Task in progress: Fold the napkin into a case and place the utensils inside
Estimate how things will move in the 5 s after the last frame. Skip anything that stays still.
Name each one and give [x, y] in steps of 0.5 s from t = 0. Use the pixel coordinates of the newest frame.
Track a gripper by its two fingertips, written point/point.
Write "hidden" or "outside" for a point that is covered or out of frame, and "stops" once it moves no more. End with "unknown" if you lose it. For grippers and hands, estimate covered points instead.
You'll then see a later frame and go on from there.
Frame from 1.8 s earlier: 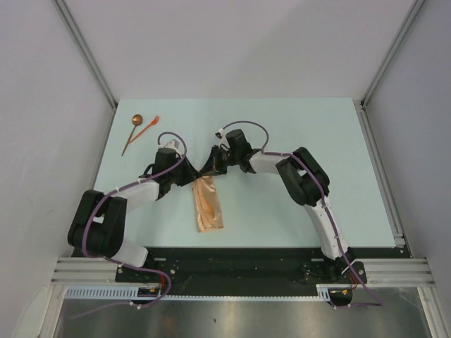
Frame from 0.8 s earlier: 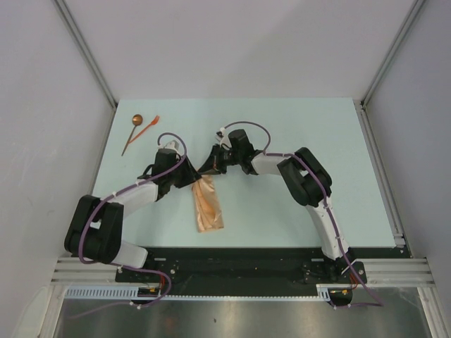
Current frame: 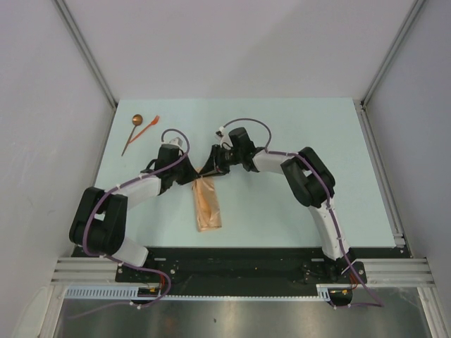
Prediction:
robot's left gripper: [200, 176]/[200, 176] [200, 177]/[200, 177] [202, 178]/[202, 178] [201, 176]/[201, 176] [202, 176]/[202, 176] [200, 177]/[202, 175] [189, 171]/[193, 169] [192, 180]/[199, 179] [194, 176]/[194, 176] [198, 175]/[198, 175] [197, 178]/[197, 178]
robot's right gripper: [200, 174]/[203, 175] [198, 184]/[206, 180] [198, 187]/[207, 182] [198, 183]/[203, 180] [199, 182]/[203, 179] [202, 181]/[202, 181] [207, 182]/[207, 182] [208, 182]/[208, 182] [207, 182]/[207, 182] [201, 180]/[201, 180] [200, 183]/[200, 183]

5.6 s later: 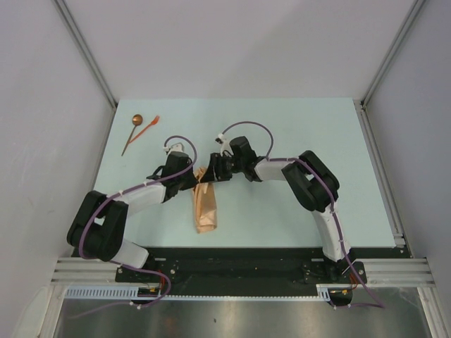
robot's left gripper: [196, 180]/[196, 180] [195, 180]/[195, 180] [196, 180]/[196, 180] [195, 180]/[195, 180] [197, 180]/[197, 180] [194, 180]/[194, 180] [193, 178]/[193, 178] [191, 174]/[191, 174] [191, 177]/[191, 177] [190, 177]/[190, 177] [187, 177]/[187, 177]
robot's right gripper: [202, 181]/[208, 181] [201, 177]/[208, 176] [205, 173]/[214, 173] [209, 171]/[209, 171] [202, 172]/[202, 172] [196, 179]/[196, 179] [195, 183]/[195, 183] [194, 182]/[194, 182] [193, 182]/[193, 182] [190, 183]/[190, 183] [187, 182]/[187, 182]

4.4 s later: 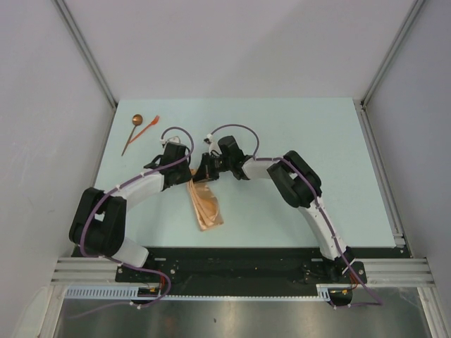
robot's right gripper: [191, 182]/[191, 182] [187, 182]/[187, 182] [193, 180]/[195, 180] [191, 174]/[193, 174] [186, 182]/[186, 182] [191, 179]/[192, 180] [195, 175]/[196, 175] [189, 179]/[189, 179] [197, 178]/[197, 178] [199, 178]/[199, 178] [195, 186]/[195, 186]

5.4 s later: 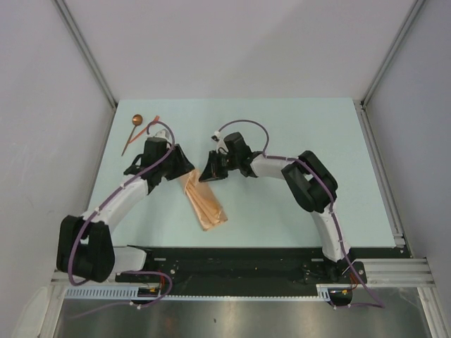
robot's left gripper: [184, 172]/[194, 168] [192, 211]/[195, 210] [197, 213]/[198, 213] [192, 214]/[197, 212] [201, 202]/[205, 201] [197, 211]/[200, 210] [195, 213]/[196, 213] [194, 215]/[195, 214] [198, 210]/[199, 210] [203, 217]/[203, 217] [200, 224]/[200, 224]
robot's right gripper: [200, 180]/[201, 180] [222, 197]/[225, 197] [217, 207]/[220, 206] [218, 209]/[220, 208] [223, 204]/[226, 203] [215, 205]/[218, 204] [208, 217]/[211, 216] [203, 220]/[205, 219] [200, 219]/[202, 218] [202, 218]/[205, 217] [205, 209]/[207, 208]

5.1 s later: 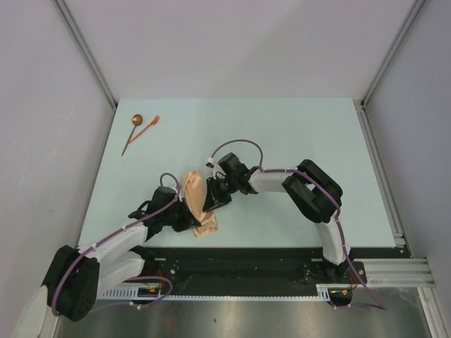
robot's left gripper: [200, 224]/[200, 224] [184, 188]/[193, 184] [183, 192]/[190, 188] [186, 192]/[187, 191] [187, 192]/[187, 191] [187, 191]/[187, 191] [187, 191]/[187, 191] [187, 191]/[187, 191] [186, 192]/[190, 191] [181, 173]/[181, 172] [183, 175]/[183, 175]
robot's right gripper: [204, 211]/[206, 211] [202, 210]/[205, 210] [194, 184]/[200, 183] [194, 182]/[200, 180] [190, 184]/[196, 182] [191, 184]/[193, 183] [191, 185]/[191, 185] [190, 184]/[190, 184] [186, 182]/[186, 182] stops

